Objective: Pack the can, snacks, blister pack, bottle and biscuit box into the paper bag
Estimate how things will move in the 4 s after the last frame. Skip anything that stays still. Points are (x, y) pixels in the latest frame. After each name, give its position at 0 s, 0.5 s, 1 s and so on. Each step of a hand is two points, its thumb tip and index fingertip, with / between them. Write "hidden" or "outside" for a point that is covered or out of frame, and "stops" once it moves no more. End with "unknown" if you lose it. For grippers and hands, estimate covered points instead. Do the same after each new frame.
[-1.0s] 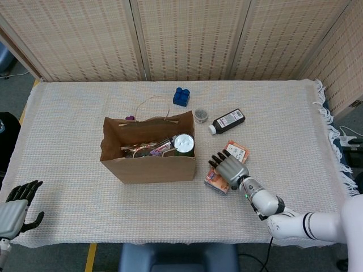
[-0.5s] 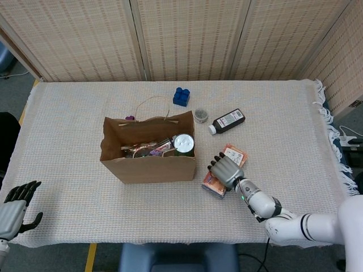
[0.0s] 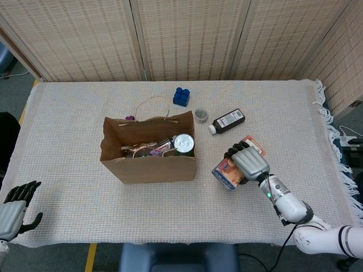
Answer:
blue and orange biscuit box: (239, 163) (233, 116) (185, 104) (145, 122) (145, 131) (150, 141) (152, 150) (163, 160) (172, 155)
right robot hand: (240, 182)/(225, 156) (233, 142)/(227, 102) (186, 135)/(183, 85) (147, 147)/(146, 101) (148, 154)/(146, 110) (152, 162)/(152, 118) (152, 165)/(157, 117) (173, 147)/(181, 106) (221, 143)/(229, 100)

